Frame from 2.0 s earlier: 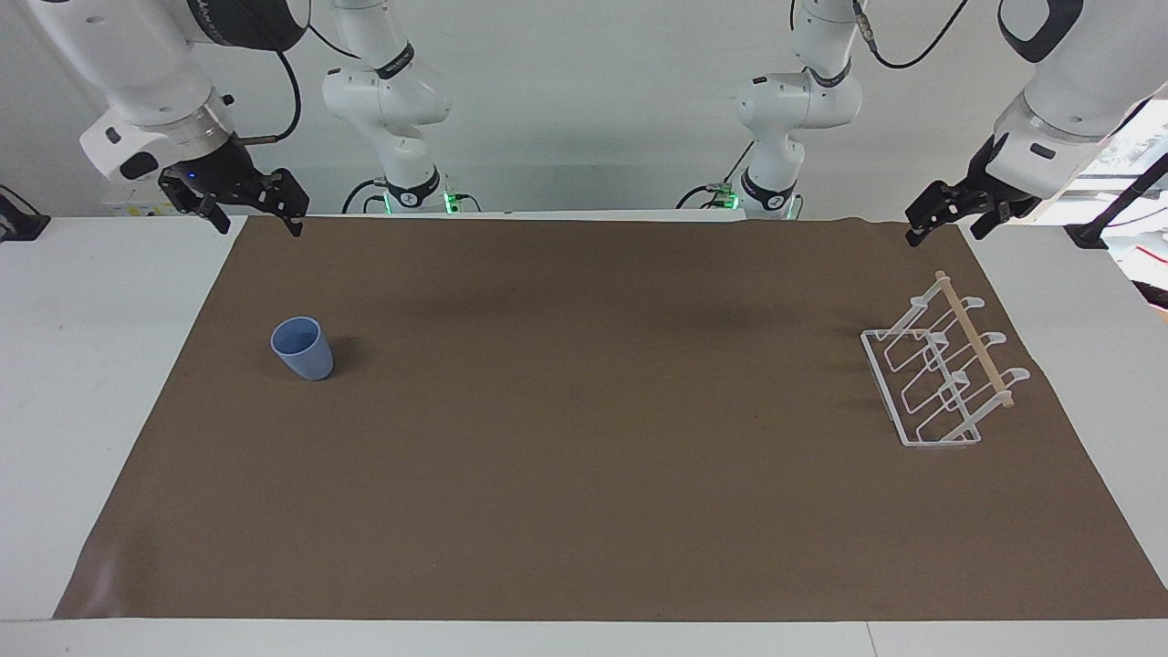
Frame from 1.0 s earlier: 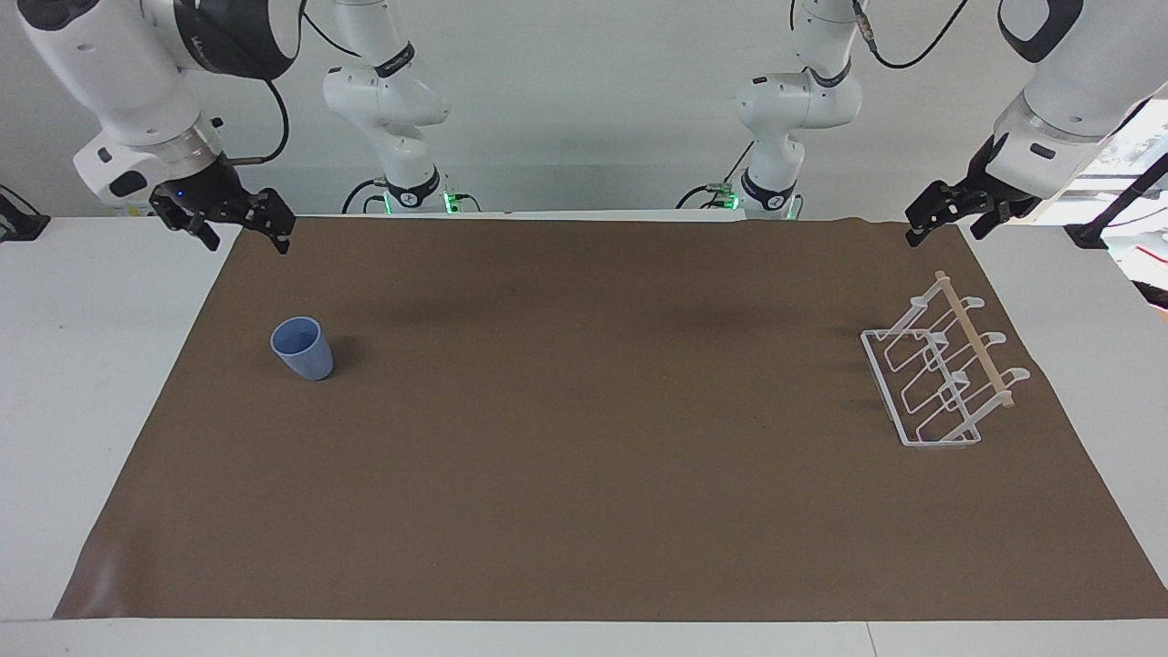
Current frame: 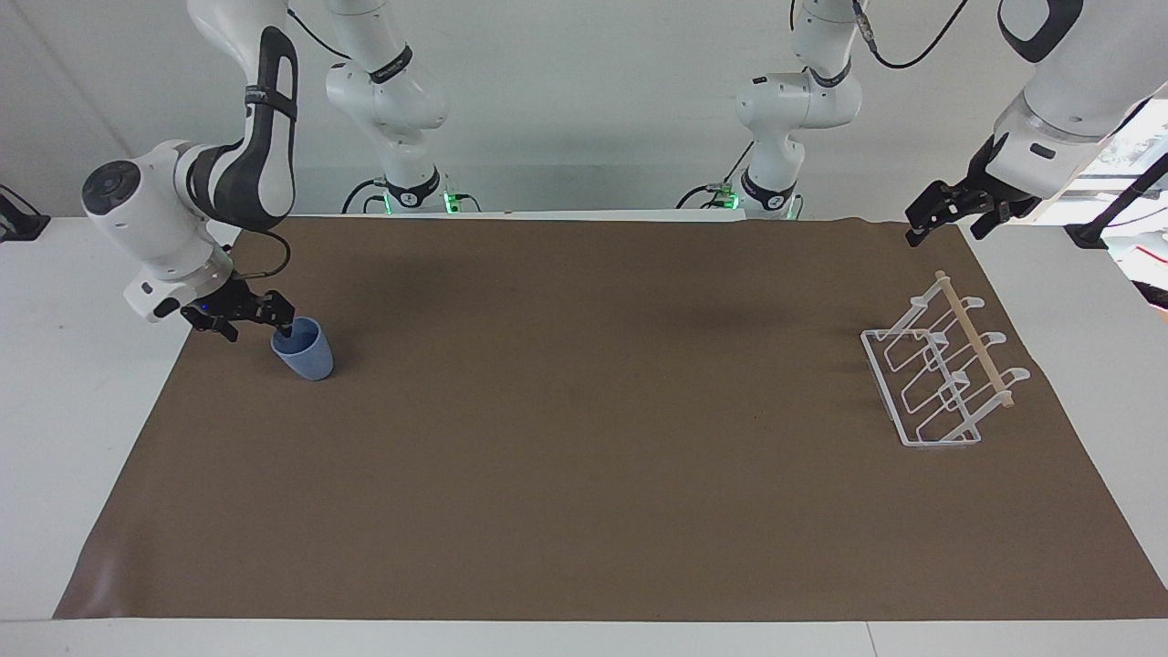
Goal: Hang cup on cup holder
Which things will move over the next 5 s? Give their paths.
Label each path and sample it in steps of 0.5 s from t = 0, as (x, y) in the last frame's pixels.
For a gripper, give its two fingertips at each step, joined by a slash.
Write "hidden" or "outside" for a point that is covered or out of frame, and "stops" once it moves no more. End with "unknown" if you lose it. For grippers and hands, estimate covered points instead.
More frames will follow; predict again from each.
blue plastic cup: (303, 349) (303, 349) (303, 349) (317, 338) (395, 310) (511, 287) (633, 263) (686, 250) stops
robot's left gripper: (915, 240)/(976, 233) (915, 240)/(976, 233) (915, 240)/(976, 233) (914, 240)/(976, 233) (899, 248)/(949, 233) (851, 267)/(876, 238) (785, 275)/(777, 228) (756, 274)/(746, 226) (709, 294)/(708, 246) (708, 294)/(709, 255) (707, 290)/(709, 260)
robot's right gripper: (238, 338)/(289, 333) (247, 343)/(292, 339) (273, 351)/(292, 349) (292, 344)/(294, 344) (380, 321)/(381, 320) (501, 294)/(502, 292) (620, 270)/(621, 269) (670, 256)/(671, 255) stops

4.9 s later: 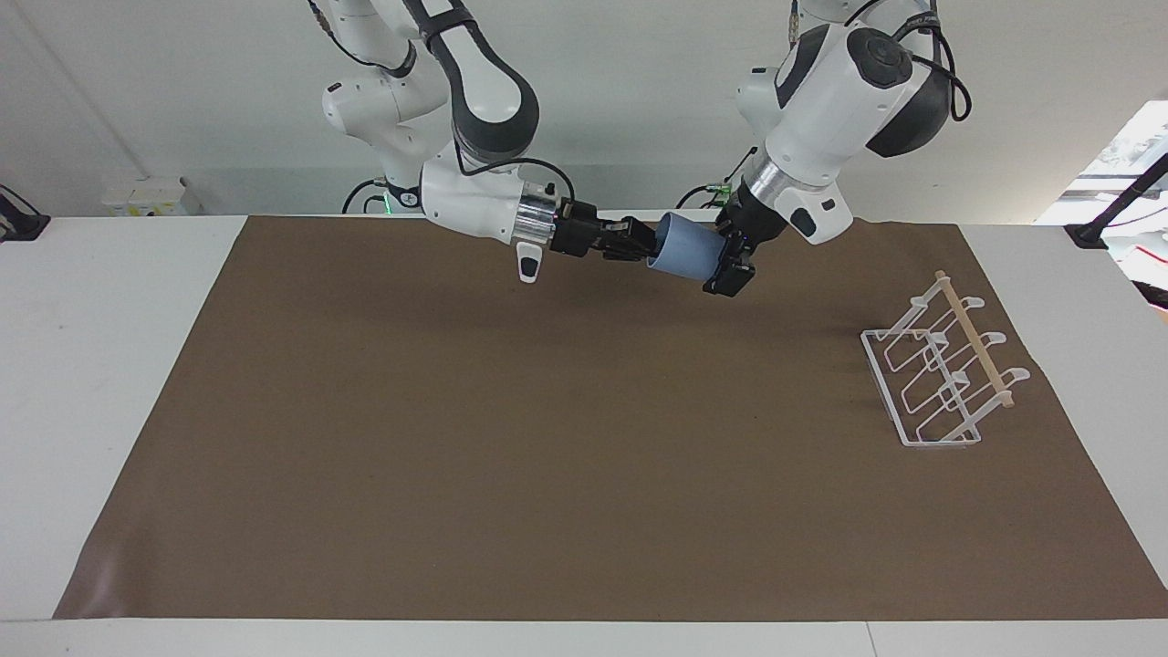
blue plastic cup: (692, 250) (700, 249) (744, 262) (810, 279) (876, 288) (942, 310) (964, 341) (966, 361) (961, 370) (950, 386) (935, 392)
robot's left gripper: (707, 291)/(708, 261) (710, 287)/(711, 258) (738, 296)/(738, 266) (845, 309)/(841, 278) (930, 313)/(925, 280) (1016, 318)/(1013, 280) (1011, 364)/(1004, 326) (1033, 370)/(1024, 333) (1017, 381)/(1010, 344) (1006, 391)/(998, 342) (1011, 384)/(1005, 326)
robot's right gripper: (677, 254)/(678, 253) (674, 256)/(679, 252) (611, 275)/(627, 262) (425, 305)/(451, 293) (304, 307)/(354, 295) (210, 252)/(274, 249) (175, 206)/(246, 209) (194, 208)/(263, 209) stops

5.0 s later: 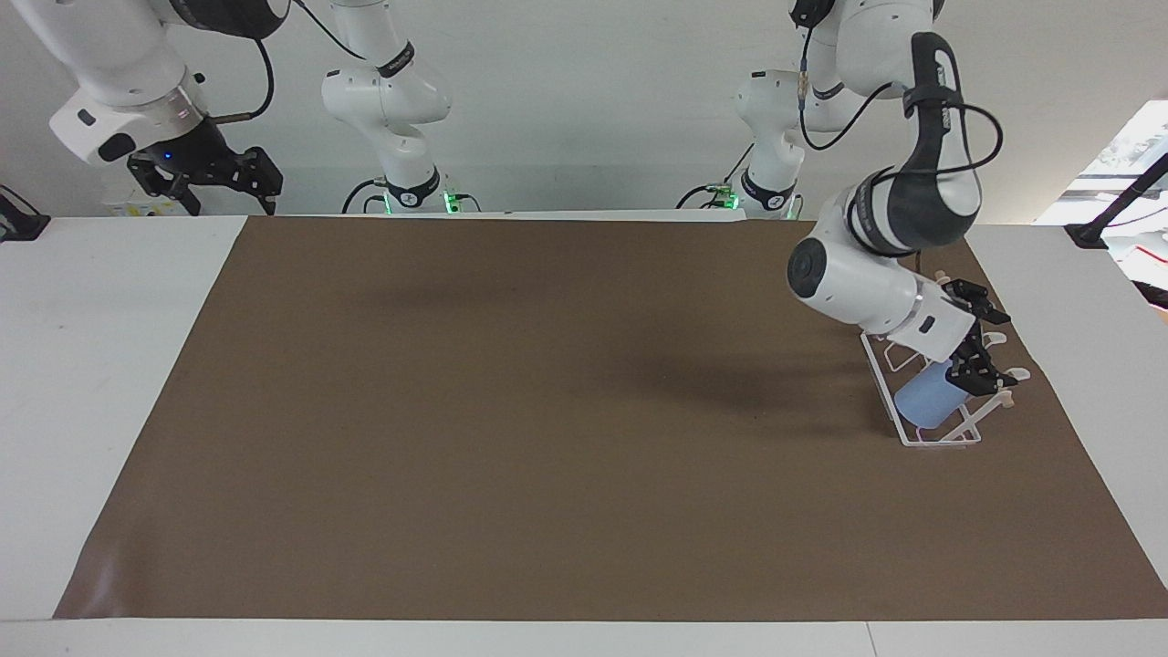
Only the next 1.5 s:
robot's left gripper: (1012, 384)/(1006, 325) (1005, 327)/(1026, 275) (932, 269)/(983, 243) (916, 242)/(979, 236)

